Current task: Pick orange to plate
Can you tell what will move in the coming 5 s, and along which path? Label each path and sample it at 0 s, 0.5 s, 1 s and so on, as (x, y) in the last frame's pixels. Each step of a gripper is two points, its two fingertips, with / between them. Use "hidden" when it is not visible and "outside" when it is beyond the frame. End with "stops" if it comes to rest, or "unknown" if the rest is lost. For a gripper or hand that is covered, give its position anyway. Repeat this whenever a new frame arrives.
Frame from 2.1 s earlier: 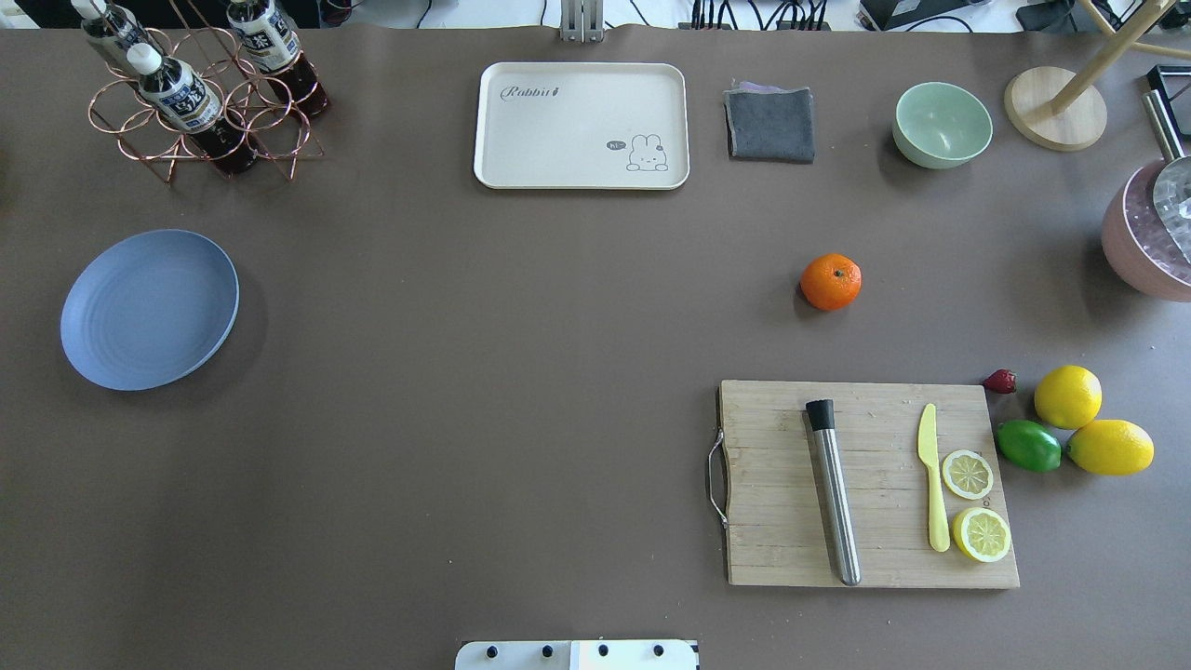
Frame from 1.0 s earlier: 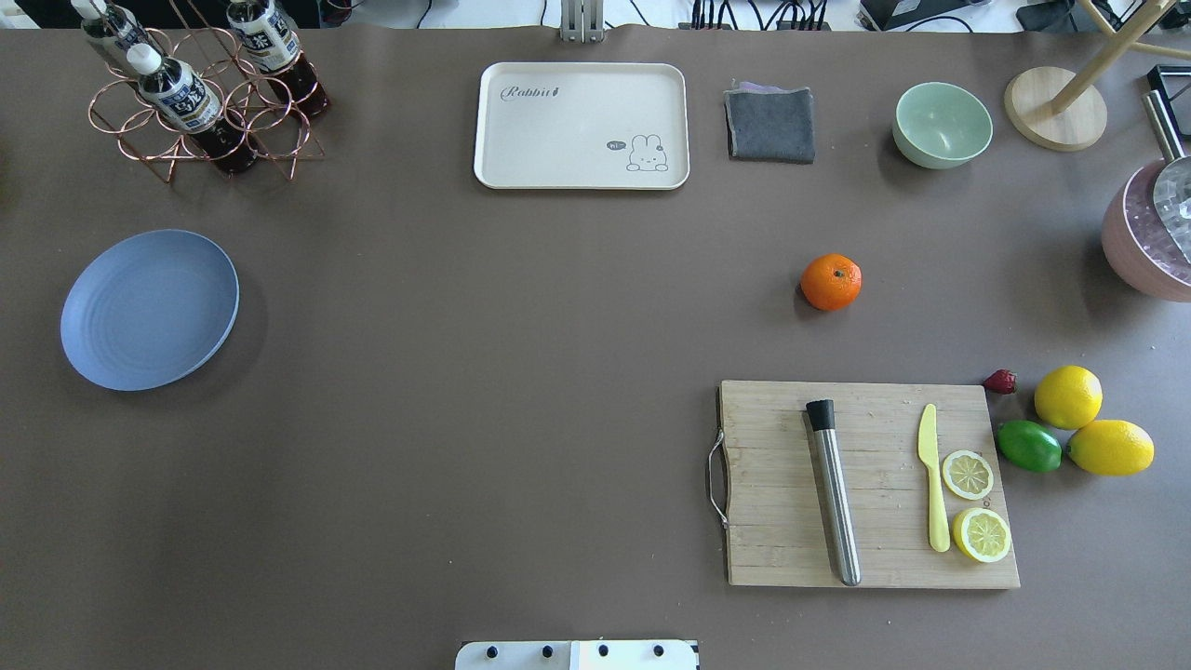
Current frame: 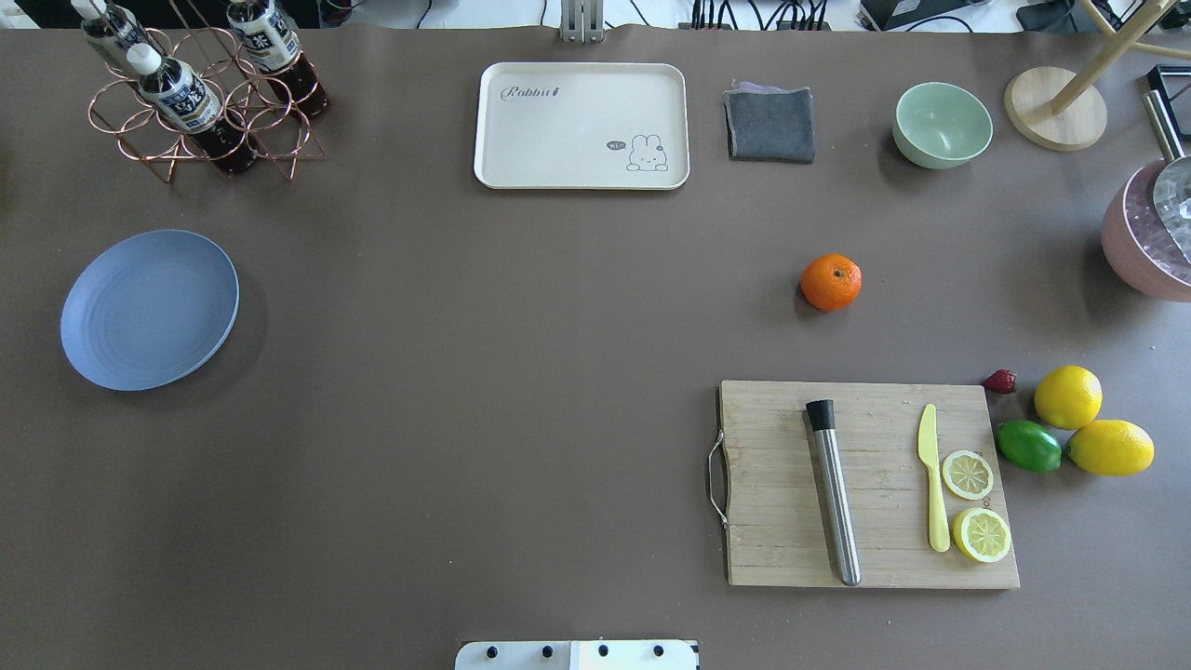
robot's left gripper: outside outside outside outside outside outside outside outside outside (43, 300)/(93, 302) (89, 303)/(125, 305)
robot's right gripper: outside outside outside outside outside outside outside outside (1112, 190)/(1184, 192) (1039, 191)/(1109, 197) (1033, 189)/(1104, 195)

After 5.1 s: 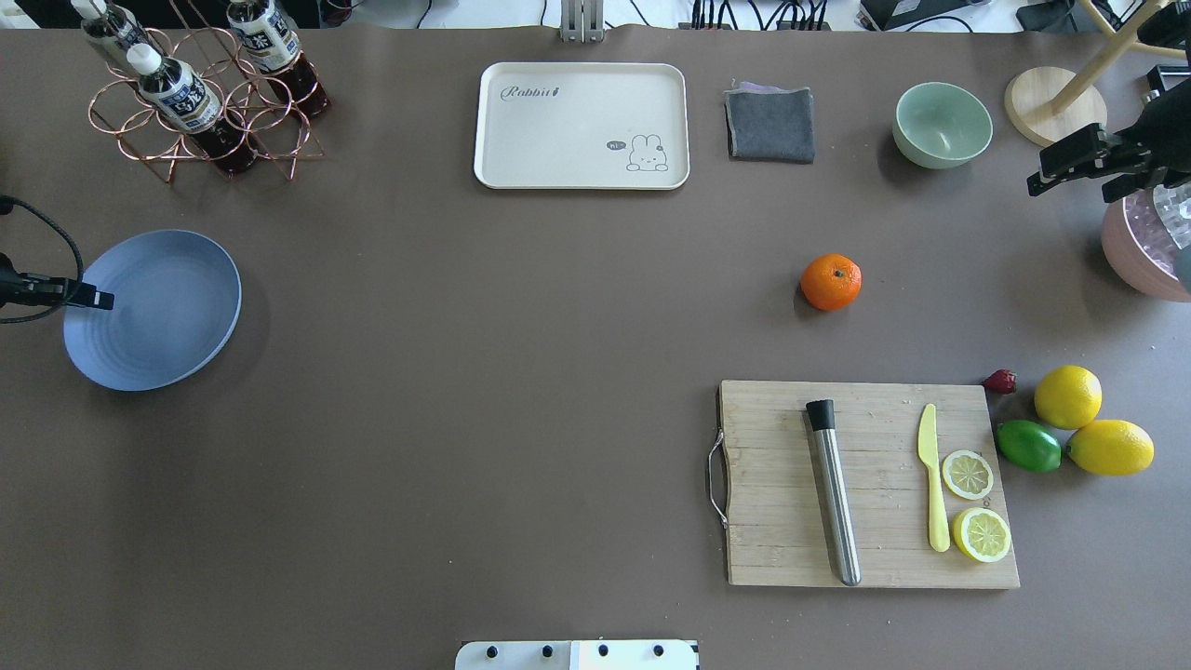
blue plate: (153, 309) (185, 295) (252, 278) (323, 261) (422, 277) (555, 336) (589, 380) stops
robot's left gripper: (96, 303)/(125, 305) (118, 296)/(120, 296) (148, 262)/(149, 262) (224, 261)/(225, 260) (349, 277)/(351, 277) (468, 354)/(469, 354) (505, 398)/(507, 397) (499, 401)/(516, 396) (471, 400)/(536, 381) stops
robot's right gripper: (1034, 189)/(1104, 195) (1035, 191)/(1105, 196) (1034, 190)/(1105, 196) (967, 202)/(1039, 207) (852, 228)/(923, 236) (811, 238)/(882, 249) (801, 246)/(871, 258) (802, 256)/(871, 266) (796, 268)/(864, 276) (801, 275)/(868, 282) (802, 281)/(866, 288)

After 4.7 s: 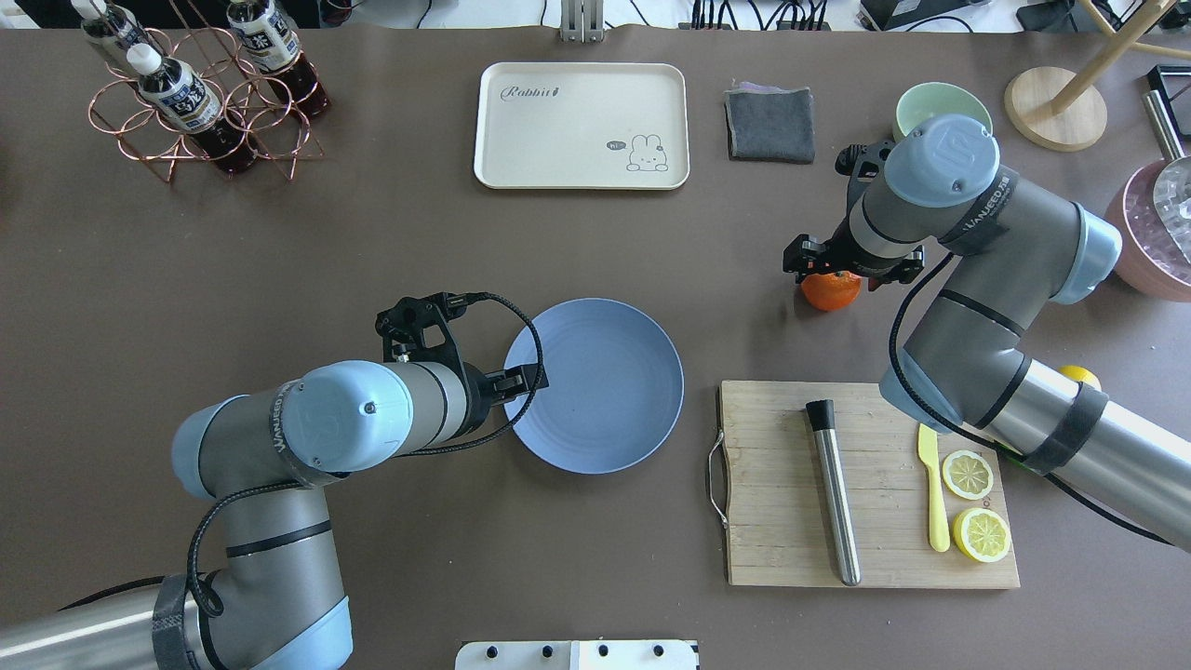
orange: (830, 283) (828, 279) (822, 270) (794, 262) (716, 304) (651, 351) (620, 376) (604, 377) stops
robot's left gripper: (470, 400)/(535, 381) (467, 401)/(532, 382) (464, 396)/(529, 377) (429, 360)/(496, 348) (334, 299)/(404, 295) (262, 257)/(334, 252) (236, 265)/(307, 258) (226, 266)/(297, 258) (225, 267)/(296, 260) (192, 282)/(263, 275) outside/(68, 277)
robot's right gripper: (800, 277)/(867, 284) (803, 281)/(865, 289) (794, 265)/(848, 273) (769, 256)/(827, 265) (679, 299)/(739, 308) (615, 355)/(675, 361) (593, 379)/(651, 383) (571, 381)/(627, 384) (555, 379)/(625, 383) (588, 360)/(668, 367) (739, 294)/(825, 293)

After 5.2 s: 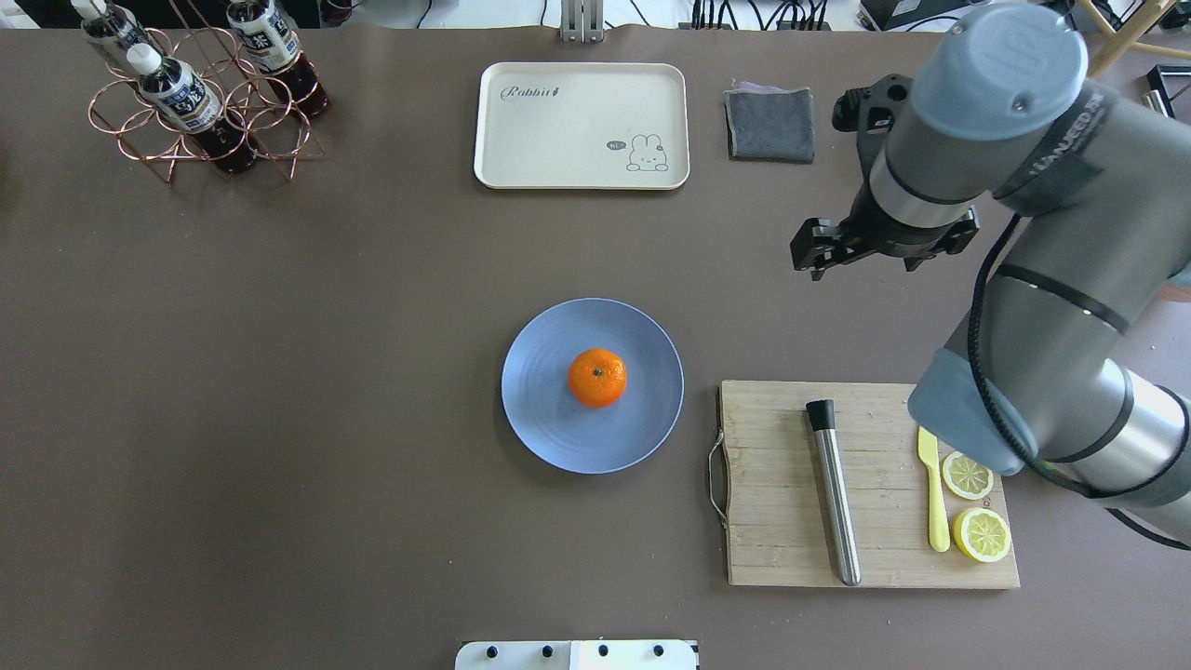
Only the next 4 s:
robot's right gripper: (824, 271)/(910, 261) (1078, 209)/(1163, 188) outside outside outside outside outside outside outside

